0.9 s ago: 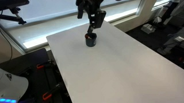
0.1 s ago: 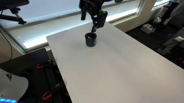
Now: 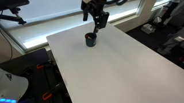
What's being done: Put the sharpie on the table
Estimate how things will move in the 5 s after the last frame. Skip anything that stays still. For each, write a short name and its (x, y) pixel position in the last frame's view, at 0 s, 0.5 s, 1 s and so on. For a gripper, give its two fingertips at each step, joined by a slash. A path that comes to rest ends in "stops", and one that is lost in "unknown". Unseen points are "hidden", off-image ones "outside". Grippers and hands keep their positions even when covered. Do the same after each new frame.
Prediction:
gripper: (95, 32)/(85, 21) (98, 29)/(89, 22) (95, 25)/(86, 20) (95, 26)/(86, 21) (94, 29)/(86, 23) (94, 32)/(87, 27) (94, 34)/(88, 30) (94, 35)/(88, 31) (93, 39)/(88, 35) (92, 40)/(90, 38) (92, 40)/(90, 39)

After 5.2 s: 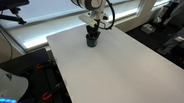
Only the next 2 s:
red-capped sharpie: (92, 40) (97, 31) (103, 15) (119, 20) (122, 40)
dark green mug: (92, 40) (96, 39) stops
gripper: (92, 40)/(90, 39) (96, 31)/(95, 30) (102, 12)/(100, 11) (119, 20)/(116, 19) (121, 43)/(120, 42)

